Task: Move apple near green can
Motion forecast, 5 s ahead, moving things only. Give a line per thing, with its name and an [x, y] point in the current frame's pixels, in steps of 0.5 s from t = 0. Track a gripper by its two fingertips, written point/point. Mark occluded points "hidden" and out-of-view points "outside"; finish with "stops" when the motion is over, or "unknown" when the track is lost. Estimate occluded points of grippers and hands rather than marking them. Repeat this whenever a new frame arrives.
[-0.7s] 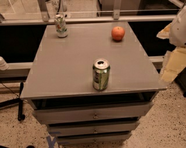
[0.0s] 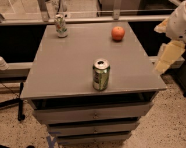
red apple: [118, 34] [118, 34] [118, 34] [118, 34] [118, 34] [118, 34] [118, 34] [118, 33] [120, 32] [124, 32] [128, 38]
robot gripper: [155, 73]/[155, 29] [142, 54]/[148, 18] [131, 41]/[144, 12] [124, 39]/[139, 16] [119, 38]/[134, 21] [116, 39]/[128, 26] [113, 39]/[123, 28] [112, 38]/[119, 29] [116, 36]/[120, 29] [120, 37]/[124, 30] [125, 43]/[128, 34]

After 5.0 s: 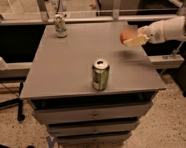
red apple: [128, 38] [132, 50] [131, 60] [126, 67] [121, 70] [119, 72] stops
robot gripper: [125, 43]/[128, 34] [130, 58]/[130, 46] [130, 68]/[128, 55] [126, 76]/[123, 61] [121, 79]/[118, 64] [119, 81]/[116, 66] [118, 83]/[116, 68] [118, 84]/[116, 69] [118, 86]/[117, 69] [124, 85]/[122, 64] [139, 79]/[137, 51]

